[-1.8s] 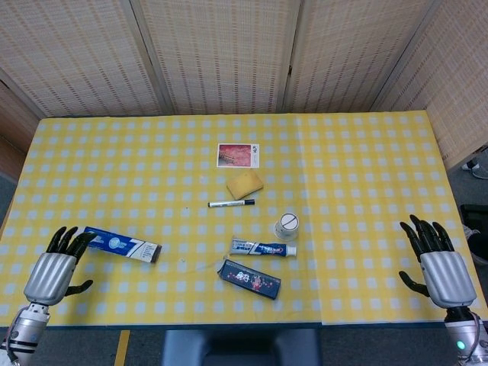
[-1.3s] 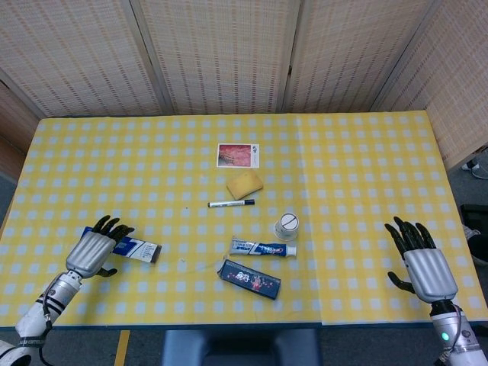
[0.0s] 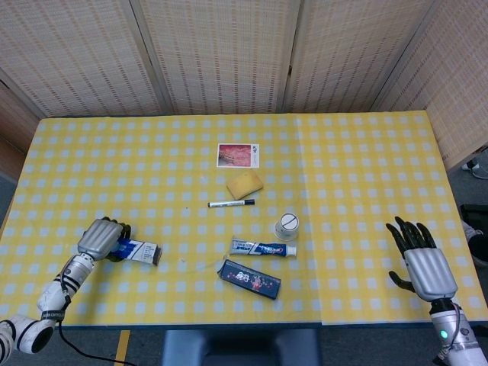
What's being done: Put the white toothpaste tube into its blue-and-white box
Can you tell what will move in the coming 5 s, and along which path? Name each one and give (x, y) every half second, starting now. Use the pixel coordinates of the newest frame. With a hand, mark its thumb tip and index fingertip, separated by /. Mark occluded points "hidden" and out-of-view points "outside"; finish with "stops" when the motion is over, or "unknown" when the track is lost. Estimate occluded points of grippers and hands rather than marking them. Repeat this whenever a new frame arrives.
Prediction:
blue-and-white toothpaste box: (121, 247) (127, 252) (128, 251) (124, 249) (116, 247) (106, 246) (99, 245) (91, 245) (86, 245) (85, 245) (106, 248)
white-and-blue toothpaste tube: (262, 248) (262, 248) (262, 248) (262, 248) (262, 248) (262, 248) (261, 248) (258, 248) (254, 246) (248, 239) (248, 229)
left robot hand: (120, 259)/(129, 232) (126, 264)/(135, 235) (127, 263)/(136, 234) (124, 261)/(133, 232) (115, 260)/(123, 231) (106, 259)/(113, 230) (100, 258)/(107, 229) (93, 258)/(99, 228) (88, 258)/(94, 228) (88, 258)/(93, 228) (107, 262)/(110, 232)
right robot hand: (390, 272)/(386, 224) (359, 268)/(347, 227) (310, 257)/(291, 232) (275, 258)/(255, 235) (272, 258)/(255, 235) (269, 257)/(252, 235) (263, 257)/(246, 236) (253, 257)/(237, 236) (246, 255)/(232, 234) (241, 246)/(231, 226) (244, 236)/(243, 211)

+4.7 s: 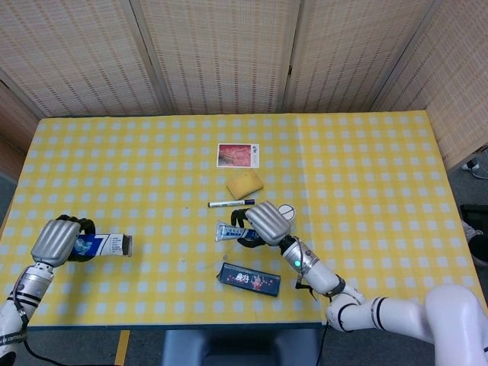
blue-and-white toothpaste box: (86, 245) (119, 250) (154, 253) (187, 262) (203, 263) (205, 262) (205, 260) (197, 250) (193, 245) (192, 242) (170, 238)
white-and-blue toothpaste tube: (245, 234) (250, 226) (255, 223) (246, 215) (230, 213) (221, 212) (217, 214) (212, 218) (206, 222) (195, 235) hidden
left robot hand: (90, 258)/(94, 229) (118, 264)/(120, 234) (155, 267)/(153, 237) (190, 274)/(184, 245) (206, 273)/(200, 244) (210, 270)/(203, 241) (209, 268)/(201, 238) (200, 259)/(191, 229) (197, 255)/(188, 224) (194, 253)/(185, 222) (174, 250)/(167, 221)
right robot hand: (238, 240)/(233, 220) (247, 233)/(250, 205) (255, 229)/(262, 195) (248, 217)/(257, 184) (231, 212)/(238, 179) (220, 211)/(226, 180) (216, 214)/(222, 182) (214, 221)/(218, 187) (212, 227)/(203, 202) (219, 223)/(209, 190) (261, 222)/(256, 179)

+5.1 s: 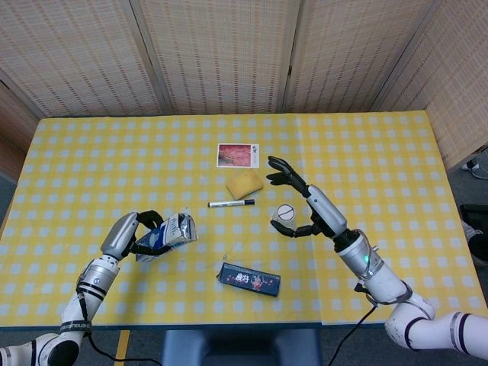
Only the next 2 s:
blue-and-white toothpaste box: (165, 237) (150, 237) (152, 247) (157, 251) (161, 250)
left robot hand: (169, 249)/(162, 221) (152, 250)/(152, 222) (155, 259)/(158, 231) (150, 264)/(153, 230) (127, 263)/(131, 216)
right robot hand: (271, 222)/(267, 177) (303, 241)/(297, 191) (330, 246)/(323, 196) (361, 251)/(357, 203) (386, 256)/(385, 209)

